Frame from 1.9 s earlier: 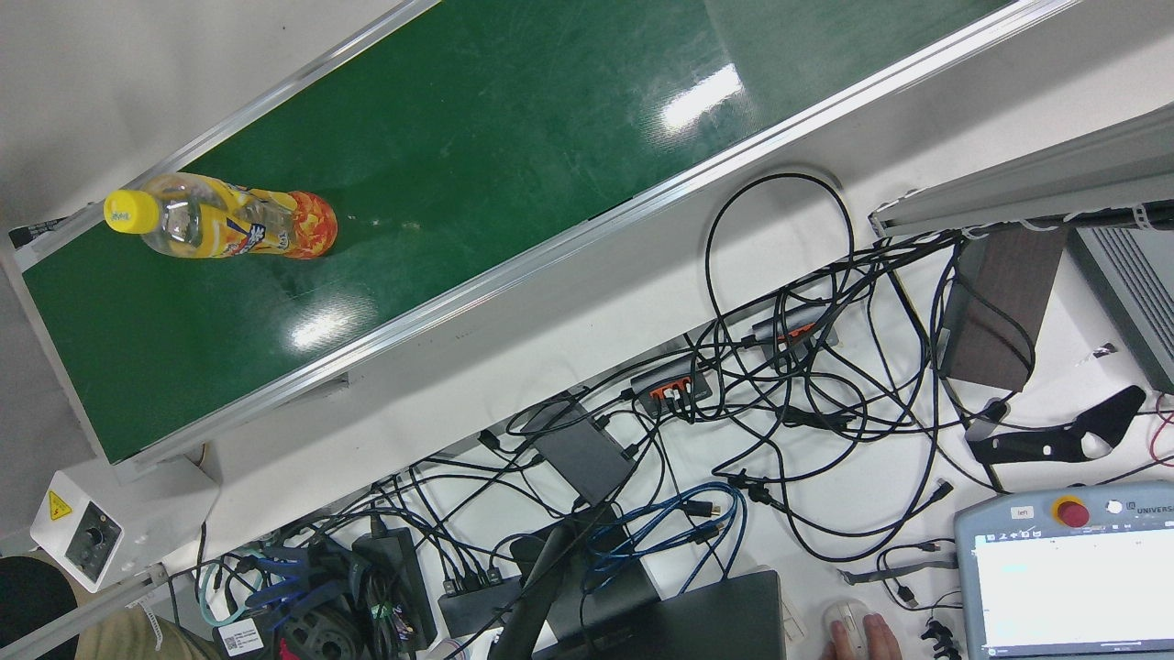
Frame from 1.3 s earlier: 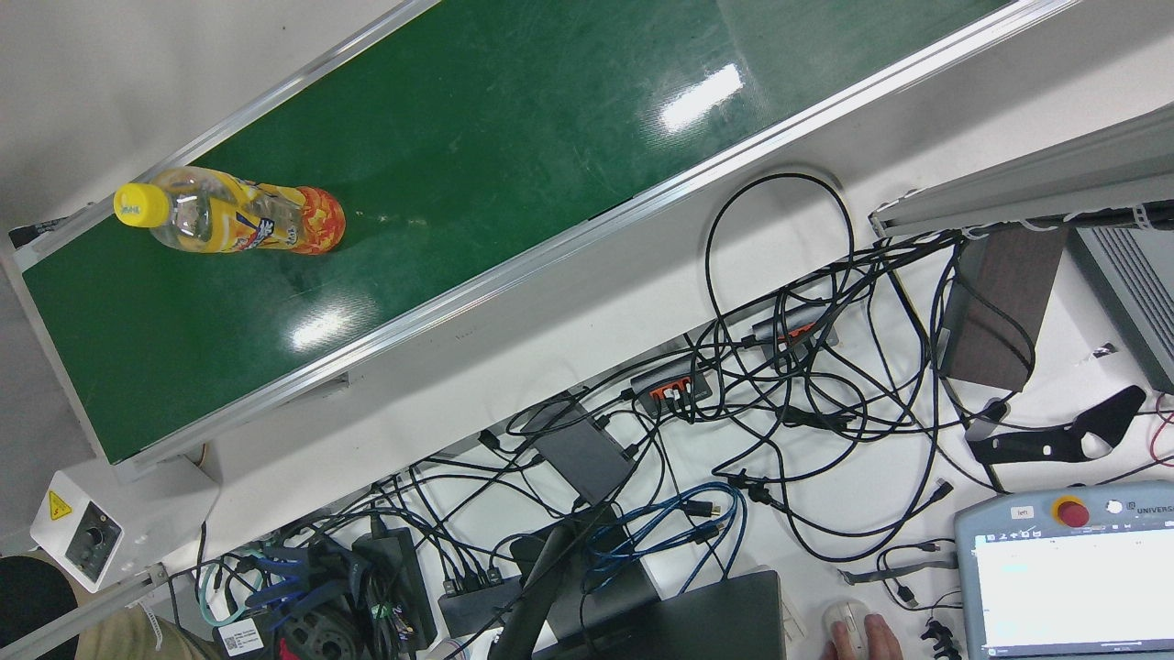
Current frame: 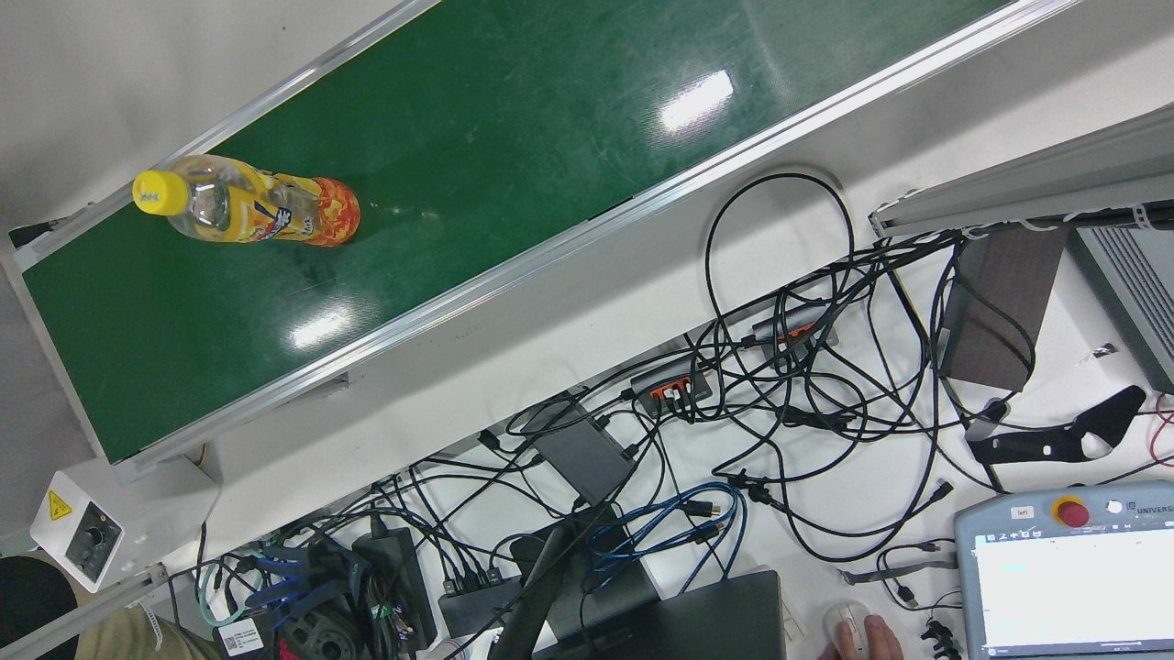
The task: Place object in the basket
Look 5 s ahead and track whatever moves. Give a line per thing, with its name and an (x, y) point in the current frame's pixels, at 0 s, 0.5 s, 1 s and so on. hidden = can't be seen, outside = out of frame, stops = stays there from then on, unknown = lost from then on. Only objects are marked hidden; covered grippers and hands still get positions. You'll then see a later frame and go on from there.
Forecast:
plastic bottle with yellow cap: (248, 202) (254, 198) (260, 194) (267, 190) (274, 185) (282, 181) (289, 176) (296, 171) (304, 166) (312, 161) (319, 158)

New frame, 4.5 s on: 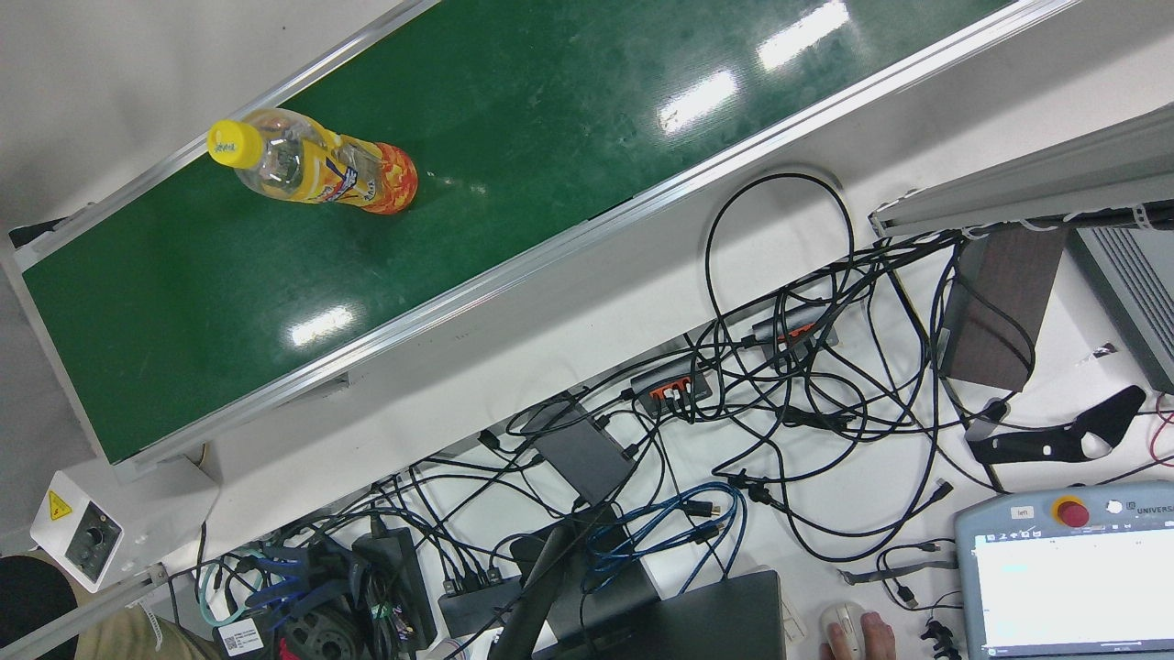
plastic bottle with yellow cap: (312, 161) (319, 158) (326, 153) (333, 146) (341, 142) (349, 137) (357, 132) (365, 128) (372, 124) (380, 120) (388, 115)

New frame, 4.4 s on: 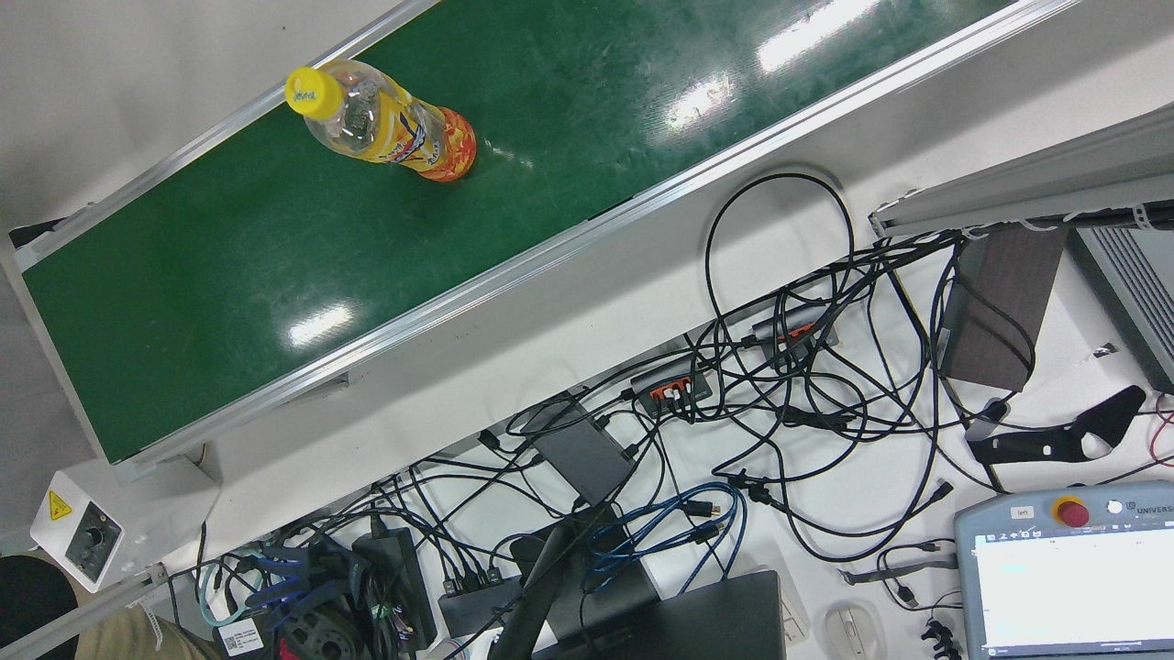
plastic bottle with yellow cap: (378, 121) (386, 116) (394, 112) (402, 106) (411, 101) (419, 96) (427, 90) (437, 85) (445, 80) (454, 74) (462, 68)

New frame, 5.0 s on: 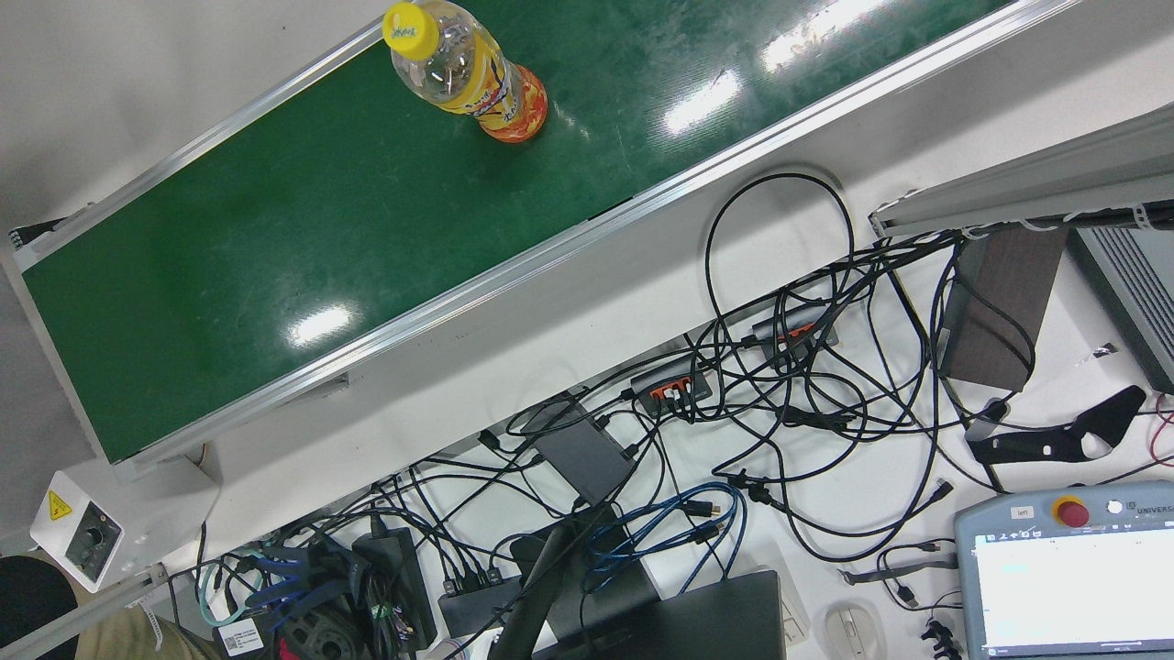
plastic bottle with yellow cap: (462, 68) (471, 63) (480, 58) (489, 54) (499, 49) (509, 43) (518, 38) (527, 33) (536, 27) (546, 23) (556, 18)

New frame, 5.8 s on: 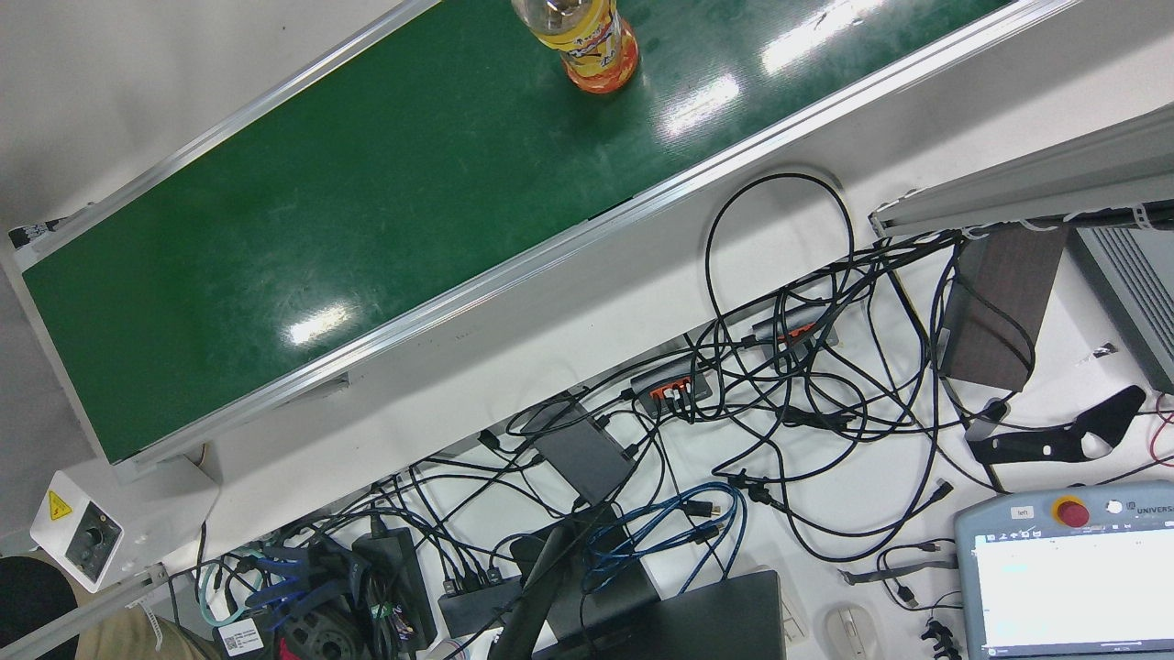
plastic bottle with yellow cap: (570, 9) (582, 3) (592, 1) (602, 1) (612, 0) (624, 0) (635, 0) (646, 0) (656, 0) (668, 0) (677, 0)

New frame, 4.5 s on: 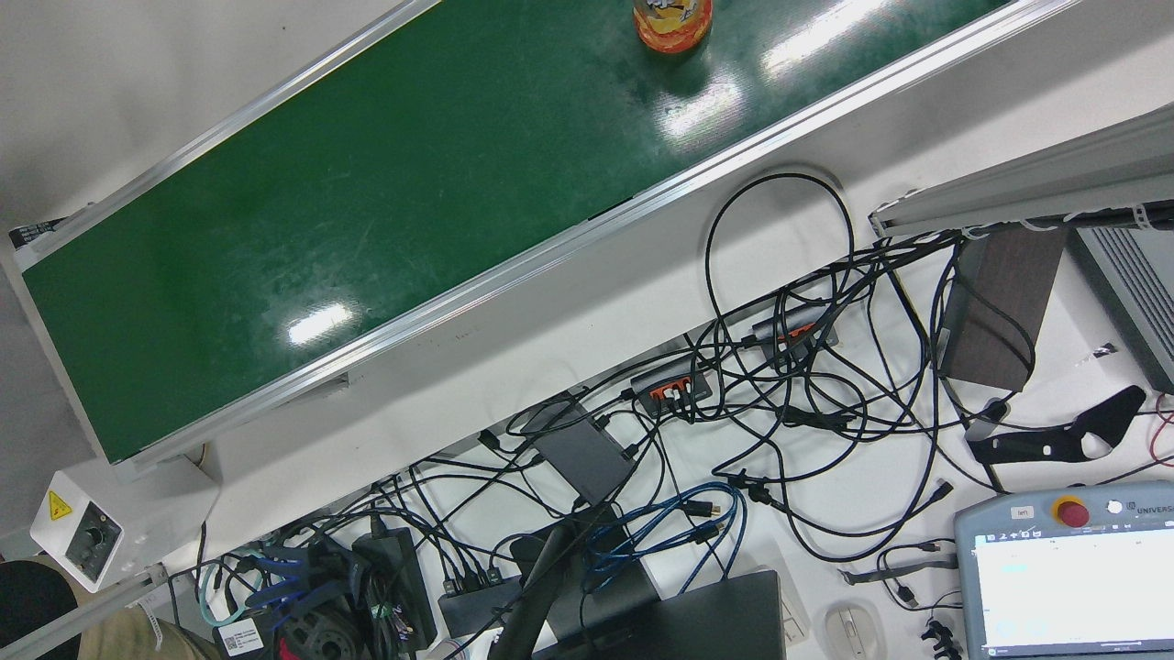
plastic bottle with yellow cap: (668, 0) (677, 0) (687, 0) (697, 0) (706, 0) (715, 0) (724, 0) (733, 0) (741, 0) (750, 0) (754, 0)

